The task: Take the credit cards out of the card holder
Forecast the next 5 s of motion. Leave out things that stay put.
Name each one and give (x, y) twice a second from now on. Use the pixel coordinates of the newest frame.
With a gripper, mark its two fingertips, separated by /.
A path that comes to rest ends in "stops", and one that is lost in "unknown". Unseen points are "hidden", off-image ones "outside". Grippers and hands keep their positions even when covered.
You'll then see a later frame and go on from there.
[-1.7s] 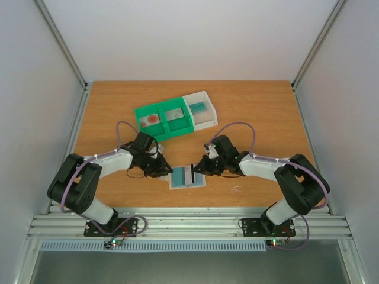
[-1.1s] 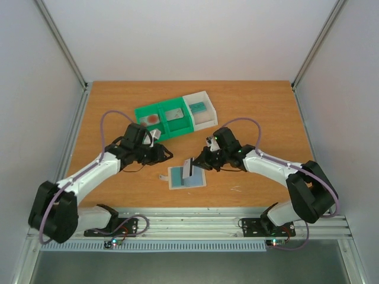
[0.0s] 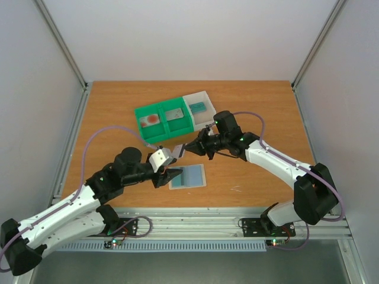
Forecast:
white card with black stripe: (178, 151) (178, 151) (177, 152) (178, 152) (178, 153) (180, 154) (181, 152) (174, 138) (170, 119) (171, 111) (174, 113)
robot's left gripper: (176, 160)/(181, 170) (172, 157)/(178, 167) (170, 156)/(176, 167) (168, 155)/(175, 166) (168, 155)/(173, 164) (171, 160)/(171, 160) (172, 160)/(172, 160) (169, 144)/(169, 144) (164, 117)/(164, 117) (169, 110)/(170, 110) (172, 112)/(172, 112)
robot's right gripper: (185, 147)/(185, 148) (184, 146)/(184, 146) (183, 149)/(184, 149) (184, 149)/(184, 150) (185, 151)/(185, 151) (184, 150)/(185, 151) (188, 144)/(194, 156) (200, 143)/(215, 152) (202, 143)/(220, 149) stops

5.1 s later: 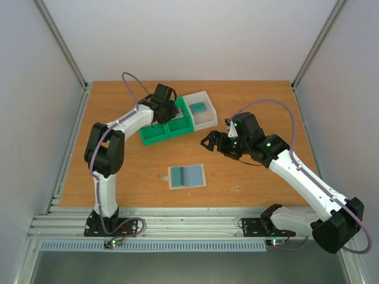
robot's left gripper: (172, 114)/(173, 114) (174, 113)/(174, 113) (172, 111)/(173, 110) (170, 112)/(173, 110) (169, 112)/(174, 110) (167, 112)/(176, 109) (166, 110)/(179, 108) (156, 144)/(167, 144) (162, 170)/(170, 169) (163, 175)/(169, 174) (161, 177)/(166, 177)
robot's right gripper: (202, 142)/(220, 149) (202, 143)/(220, 150) (202, 142)/(220, 149) (202, 142)/(220, 149) (201, 143)/(220, 149) (201, 143)/(220, 149) (202, 144)/(221, 149) (200, 146)/(218, 151) (200, 157)/(206, 159) (189, 169)/(194, 170) (185, 175)/(190, 176)

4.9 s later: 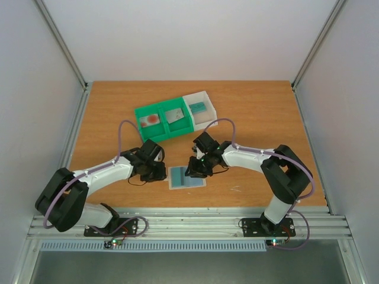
teal card: (177, 177) (177, 177) (177, 177) (177, 177) (177, 177) (177, 177) (177, 177) (177, 177) (179, 176) (182, 176) (186, 176)
robot's left gripper: (161, 177)/(166, 176) (161, 177)/(164, 177) (161, 176)/(165, 176) (160, 176)/(164, 176) (162, 172)/(170, 171) (168, 169)/(175, 166) (170, 170)/(176, 166) (171, 169)/(177, 166) (175, 169)/(181, 165) (181, 170)/(187, 166) (185, 171)/(190, 167)
robot's right gripper: (186, 175)/(190, 176) (183, 174)/(187, 175) (183, 175)/(186, 176) (187, 176)/(187, 176) (187, 176)/(187, 176) (187, 176)/(187, 176) (187, 176)/(187, 176) (187, 176)/(187, 176) (187, 175)/(187, 175) (188, 174)/(190, 175) (197, 168)/(202, 168)

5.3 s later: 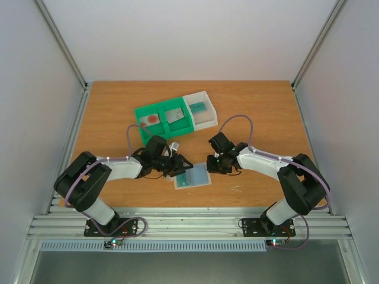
teal card: (189, 175) (194, 175) (196, 175) (197, 175) (197, 175) (197, 175) (197, 175) (195, 175) stops
robot's right gripper: (208, 169)/(213, 170) (205, 173)/(210, 174) (207, 171)/(212, 171) (203, 172)/(206, 173) (204, 175)/(206, 175) (204, 174)/(206, 175) (205, 174)/(206, 175) (205, 174)/(206, 174) (200, 171)/(202, 171) (198, 173)/(199, 173) (198, 173)/(199, 173)

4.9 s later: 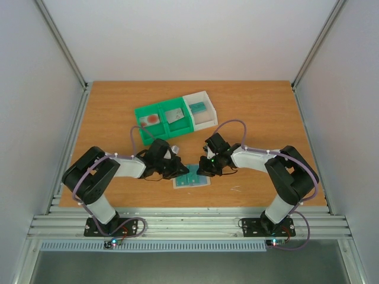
teal card: (193, 175) (186, 173) (180, 172) (176, 169) (180, 171) (181, 176) (181, 178) (178, 171) (186, 146) (195, 121) (202, 99)
robot's left gripper: (188, 171)/(189, 171) (182, 169)/(182, 169) (176, 167)/(176, 167) (172, 162)/(172, 162) (177, 167)/(177, 167) (177, 171)/(177, 171) (176, 173)/(176, 173) (167, 161)/(176, 167) (147, 149)/(165, 155) (145, 152)/(164, 157) (147, 154)/(165, 159)
robot's right gripper: (198, 173)/(199, 173) (199, 168)/(201, 168) (199, 167)/(202, 167) (196, 162)/(200, 162) (192, 165)/(197, 163) (191, 168)/(194, 167) (189, 172)/(190, 172) (187, 166)/(187, 166) (194, 149)/(195, 149) (210, 116)/(210, 116) (206, 98)/(206, 98)

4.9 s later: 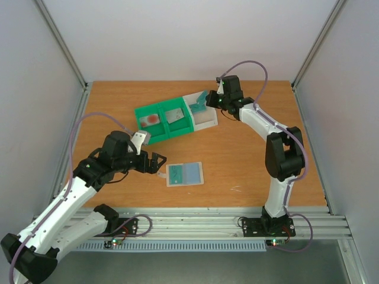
teal card: (202, 99) (199, 101) (197, 103) (196, 106) stops
robot's left gripper: (147, 153)/(165, 159) (148, 155)/(166, 161) (149, 156)/(166, 163) (144, 157)/(163, 163) (135, 159)/(156, 161) (149, 164)/(164, 163) (163, 169)/(172, 166) (167, 174)/(171, 172) (169, 175)/(172, 174) stops
robot's right gripper: (207, 98)/(207, 98) (202, 104)/(203, 104) (200, 103)/(200, 103) (200, 101)/(203, 102) (201, 103)/(207, 105) (206, 122)/(211, 124) (192, 150)/(197, 151) (181, 165)/(187, 166) (180, 167)/(185, 168) (180, 171)/(183, 172) (181, 173)/(184, 173)

